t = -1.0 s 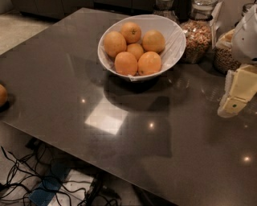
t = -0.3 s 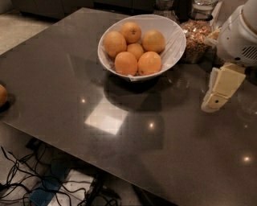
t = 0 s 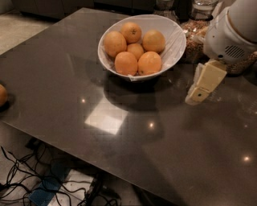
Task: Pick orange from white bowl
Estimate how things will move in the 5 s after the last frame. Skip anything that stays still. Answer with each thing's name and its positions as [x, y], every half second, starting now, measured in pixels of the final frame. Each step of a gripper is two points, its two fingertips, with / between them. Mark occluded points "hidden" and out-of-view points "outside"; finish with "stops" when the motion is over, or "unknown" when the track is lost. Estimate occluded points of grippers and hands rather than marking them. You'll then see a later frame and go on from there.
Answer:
robot gripper with yellow fingers: [192, 102]/[196, 39] [172, 91]/[180, 34] [162, 82]/[170, 29] [156, 79]/[173, 33] [147, 74]/[173, 39] [142, 64]/[169, 32] [142, 64]/[169, 32] [143, 65]/[169, 34] [144, 65]/[169, 35] [144, 65]/[168, 37] [143, 65]/[165, 39]

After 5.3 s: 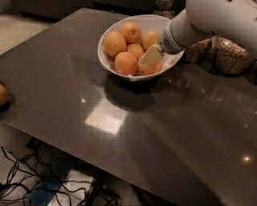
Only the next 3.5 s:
robot gripper with yellow fingers: [142, 65]/[163, 39] [141, 70]/[162, 45] [142, 72]/[161, 49] [140, 73]/[160, 51] [140, 74]/[159, 52] [140, 74]/[158, 53] stops

